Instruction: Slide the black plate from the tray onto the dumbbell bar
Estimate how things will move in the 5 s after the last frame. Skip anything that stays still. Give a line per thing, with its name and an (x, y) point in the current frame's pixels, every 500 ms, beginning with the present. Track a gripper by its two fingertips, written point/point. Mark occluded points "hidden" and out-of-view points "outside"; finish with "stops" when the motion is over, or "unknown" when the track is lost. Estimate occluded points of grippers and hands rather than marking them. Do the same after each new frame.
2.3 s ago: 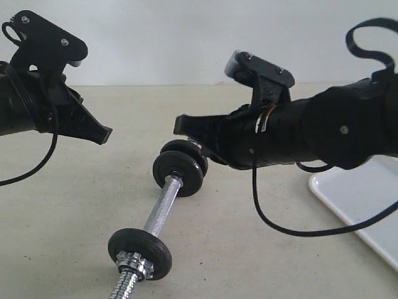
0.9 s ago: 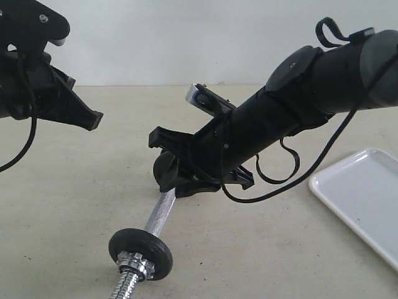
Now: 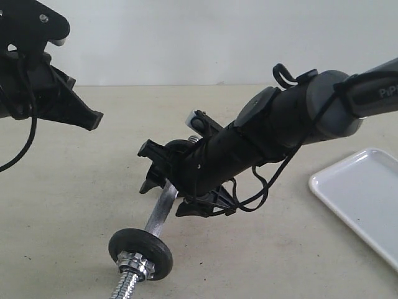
dumbbell with black plates: (157, 216) (149, 216) (155, 215) (173, 211) (195, 208) (233, 196) (271, 186) (280, 183) (282, 183) (284, 183) (286, 183)
robot's right gripper: (141, 190)/(175, 212) (146, 197)/(158, 204) (150, 200)/(163, 205) (170, 195)/(183, 200) (194, 191)/(207, 195) (232, 180)/(245, 184) (263, 173)/(276, 175) (273, 169)/(286, 171) stops

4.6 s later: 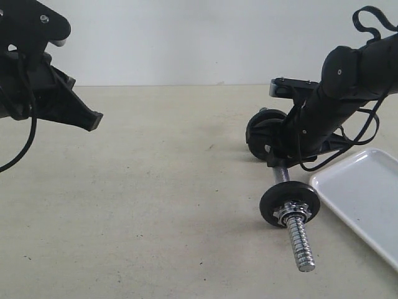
dumbbell with black plates: (284, 183) (286, 184) (284, 181) (293, 181) (294, 181) (295, 181) (298, 180) (298, 179) (291, 179) (280, 179) (267, 180)
robot's left gripper: (70, 80)/(73, 82) (70, 80)/(73, 82) (70, 80)/(73, 82) (70, 80)/(73, 82) (70, 80)/(73, 82) (70, 80)/(73, 82) (75, 81)/(78, 83) (79, 81)/(81, 83) (83, 82)/(86, 84) (101, 85)/(104, 86) (146, 134)/(148, 135)
robot's right gripper: (273, 170)/(286, 171) (274, 170)/(287, 171) (272, 173)/(285, 174) (277, 179)/(289, 180) (277, 189)/(300, 188) (277, 188)/(301, 187) (281, 191)/(306, 190) (283, 184)/(308, 183) (276, 143)/(302, 142) (278, 76)/(306, 75) (301, 32)/(302, 32)

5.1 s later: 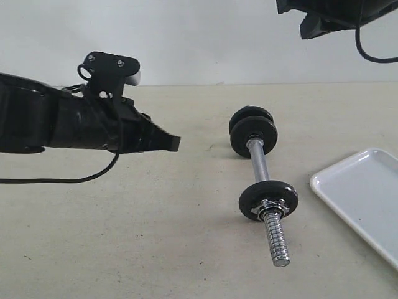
dumbbell with black plates: (264, 180) (250, 180) (237, 180) (226, 181) (223, 181) stops
robot's left gripper: (157, 134)/(160, 134) (196, 128)/(198, 129) (202, 146)/(204, 146) (208, 156)/(211, 156) (211, 154)/(213, 154) (211, 155)/(213, 155) (210, 154)/(212, 155) (199, 113)/(201, 114) (196, 47)/(199, 48) outside outside
robot's right gripper: (303, 34)/(304, 34) (311, 31)/(311, 31) (311, 32)/(312, 32) (311, 32)/(312, 32) (311, 32)/(311, 32) (311, 32)/(311, 32) (310, 32)/(311, 32) (311, 32)/(311, 32) (317, 7)/(318, 7) outside outside

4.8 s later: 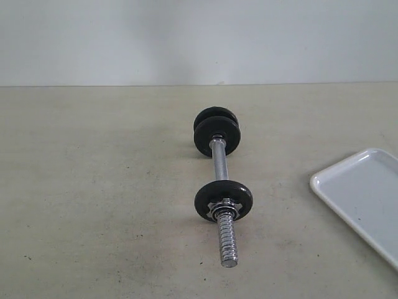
robot's right gripper: outside outside (397, 185)/outside outside outside outside outside outside outside stops

